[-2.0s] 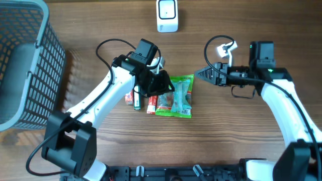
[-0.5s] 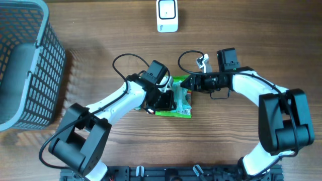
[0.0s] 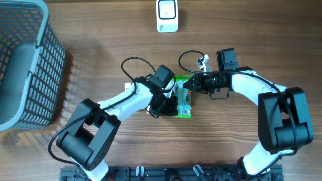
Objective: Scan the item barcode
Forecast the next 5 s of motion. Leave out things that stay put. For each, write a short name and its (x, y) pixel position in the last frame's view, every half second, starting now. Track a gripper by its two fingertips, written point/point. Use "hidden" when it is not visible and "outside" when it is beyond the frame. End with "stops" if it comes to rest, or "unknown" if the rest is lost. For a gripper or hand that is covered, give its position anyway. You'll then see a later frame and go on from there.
teal wrapped packet: (182, 96) (181, 96) (181, 96) (182, 96) (179, 94) (179, 94) (179, 94) (178, 95) (174, 95) stops
robot's left gripper: (174, 114)/(176, 114) (163, 105)/(168, 105) (168, 104)/(174, 106) (173, 108)/(179, 109) (169, 106)/(169, 106) (164, 101)/(166, 101) (165, 92)/(170, 92) (161, 91)/(168, 91) (153, 89)/(159, 89) (159, 84)/(164, 84) (169, 84)/(169, 84)
robot's right gripper: (184, 86)/(186, 87) (185, 85)/(185, 85) (185, 85)/(185, 85) (185, 85)/(185, 85) (186, 86)/(187, 86) (185, 84)/(190, 85) (183, 83)/(190, 85) (179, 97)/(183, 98) (176, 94)/(177, 94) (176, 83)/(183, 83) (172, 99)/(172, 99)

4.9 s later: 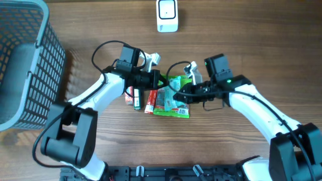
robot's left gripper: (168, 84)/(168, 84) (169, 85)/(170, 84) (171, 84)/(171, 84) (172, 76)/(172, 76) (179, 84)/(179, 84) (177, 78)/(177, 78) (184, 81)/(184, 81) (184, 85)/(184, 85) (177, 74)/(178, 74) (159, 81)/(159, 81) (165, 101)/(165, 101)
robot's right gripper: (174, 98)/(174, 98) (169, 102)/(170, 102) (169, 105)/(169, 105) (171, 97)/(171, 97) (176, 101)/(176, 101) (179, 94)/(179, 94) (186, 95)/(186, 95) (186, 99)/(186, 99) (188, 100)/(189, 100) (182, 90)/(193, 86) (187, 79)/(198, 75)

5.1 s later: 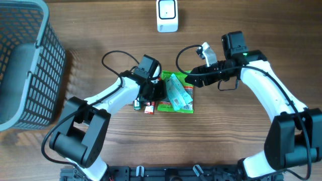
teal wrapped packet: (178, 93) (178, 92) (178, 91) (178, 90) (178, 90) (178, 89) (177, 90) (175, 85) (189, 65) (200, 50) hidden
robot's left gripper: (165, 97)/(165, 97) (167, 86)/(168, 86) (171, 89)/(171, 89) (168, 96)/(169, 96) (168, 96)/(168, 96) (168, 96)/(168, 96) (167, 96)/(167, 96) (163, 84)/(165, 84) (97, 61)/(106, 56) (84, 68)/(104, 55) (84, 68)/(104, 55)
robot's right gripper: (186, 80)/(196, 76) (185, 83)/(193, 80) (183, 82)/(191, 79) (181, 85)/(188, 84) (178, 86)/(183, 86) (177, 89)/(180, 89) (174, 92)/(177, 92) (176, 87)/(177, 87) (191, 70)/(192, 70) (213, 43)/(215, 42) (181, 10)/(183, 8)

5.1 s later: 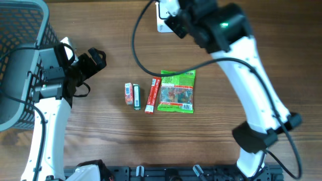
teal wrapped packet: hidden hidden (164, 5) (164, 3) hidden hidden (228, 48) (241, 72) (246, 79) (247, 80) (248, 80)
robot's right gripper: (175, 7)/(177, 4) outside (157, 0)/outside (160, 3)/(161, 1) outside outside (231, 64)/(233, 64) (237, 79)/(255, 80) (241, 62)/(244, 62) (236, 70)/(242, 71) (179, 70)/(191, 66)

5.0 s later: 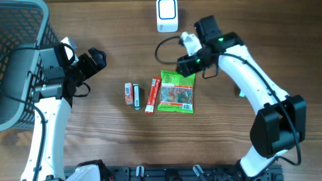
green candy bag: (177, 92) (179, 94) (182, 96) (186, 98) (186, 98) (187, 98) (189, 97) (192, 97) stops
robot's left gripper: (84, 68)/(104, 55) (84, 68)/(104, 55) (84, 68)/(104, 55) (84, 68)/(104, 55) (84, 68)/(104, 55) (119, 70)/(122, 68) (167, 101)/(167, 101) (171, 100)/(171, 100) (165, 90)/(165, 90) (170, 97)/(170, 97) (172, 96)/(172, 96)
robot's right gripper: (177, 71)/(189, 65) (176, 78)/(186, 57) (180, 90)/(188, 75) (191, 100)/(211, 93) (188, 96)/(208, 85) (187, 95)/(206, 85) (193, 93)/(211, 86) (191, 93)/(209, 87) (192, 93)/(210, 89) (194, 94)/(214, 91) (193, 96)/(207, 95)

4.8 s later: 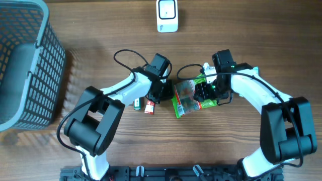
green candy bag: (194, 96) (192, 96) (188, 97) (185, 98) (182, 98) (181, 98) (181, 98) (186, 99) (183, 92) (169, 78) (165, 72)
robot's left gripper: (171, 97)/(171, 97) (172, 96)/(172, 96) (172, 96)/(172, 96) (172, 96)/(172, 96) (172, 96)/(173, 96) (172, 95)/(172, 95) (172, 94)/(172, 94) (168, 90)/(168, 90) (141, 68)/(141, 68) (149, 66)/(149, 66) (143, 64)/(143, 64)
robot's right gripper: (195, 98)/(209, 96) (190, 97)/(202, 97) (185, 100)/(194, 100) (184, 100)/(190, 101) (181, 100)/(187, 102) (180, 99)/(184, 100) (180, 98)/(183, 99) (186, 101)/(186, 101) (190, 98)/(190, 98) (176, 75)/(176, 74) (173, 71)/(173, 71)

